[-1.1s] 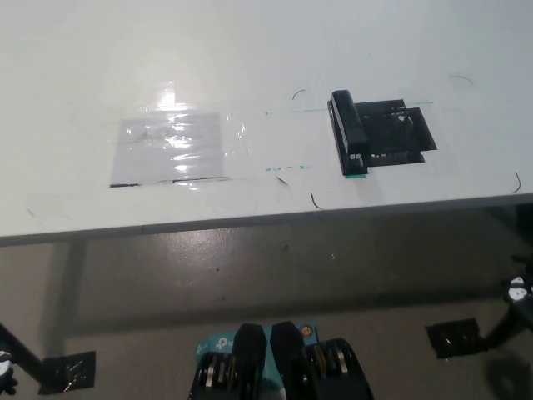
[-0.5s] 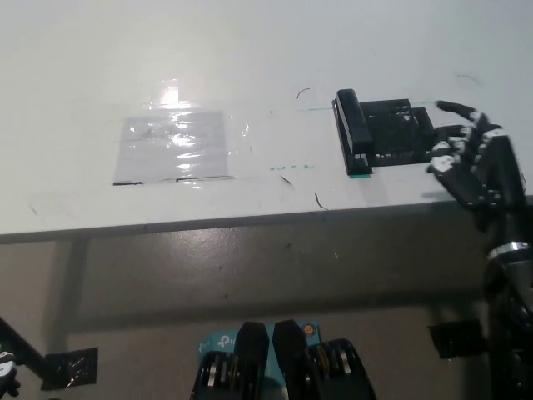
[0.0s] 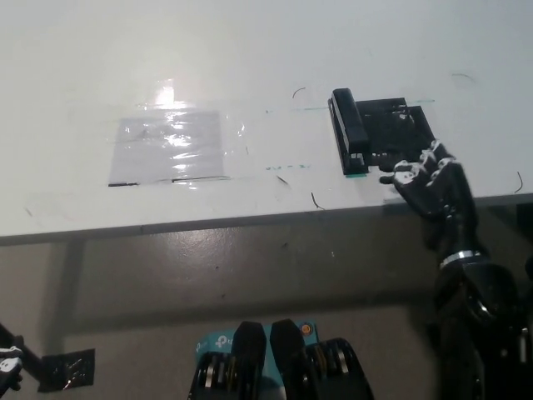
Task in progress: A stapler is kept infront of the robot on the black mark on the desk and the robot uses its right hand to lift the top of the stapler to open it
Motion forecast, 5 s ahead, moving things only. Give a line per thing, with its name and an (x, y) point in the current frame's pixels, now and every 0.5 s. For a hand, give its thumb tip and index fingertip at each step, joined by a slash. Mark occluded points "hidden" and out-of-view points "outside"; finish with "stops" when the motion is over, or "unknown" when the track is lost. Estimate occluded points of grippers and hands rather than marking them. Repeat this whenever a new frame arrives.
black stapler: (349, 132) (349, 132) (349, 132) (349, 132) (349, 132) (349, 132) (344, 131) (339, 130) (338, 122) (339, 111) (337, 106)
right robot hand: (381, 180)/(393, 164) (357, 181)/(367, 160) (347, 148)/(366, 117) (354, 169)/(371, 142) (361, 178)/(371, 166) (353, 173)/(362, 153) (343, 169)/(351, 144) (340, 160)/(344, 136) (340, 125)/(342, 100) (341, 85)/(340, 60) (340, 76)/(337, 58)
left robot hand: (21, 377)/(18, 388) (21, 378)/(19, 388) (19, 380)/(17, 390) (16, 379)/(13, 389) (11, 376)/(8, 386) (10, 379)/(8, 388) (10, 386)/(7, 395) (12, 391)/(7, 398) (14, 392)/(8, 398) (16, 390)/(10, 398) (18, 375)/(12, 396)

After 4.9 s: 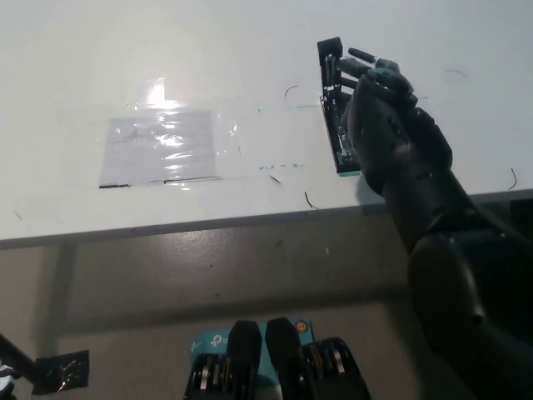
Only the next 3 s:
black stapler: (337, 107) (336, 100) (346, 120) (352, 131) (350, 131) stops
right robot hand: (341, 81)/(338, 62) (338, 57)/(331, 40) (312, 25)/(311, 9) outside (401, 92)/(406, 73) (482, 225)/(493, 202) (481, 274)/(488, 249)

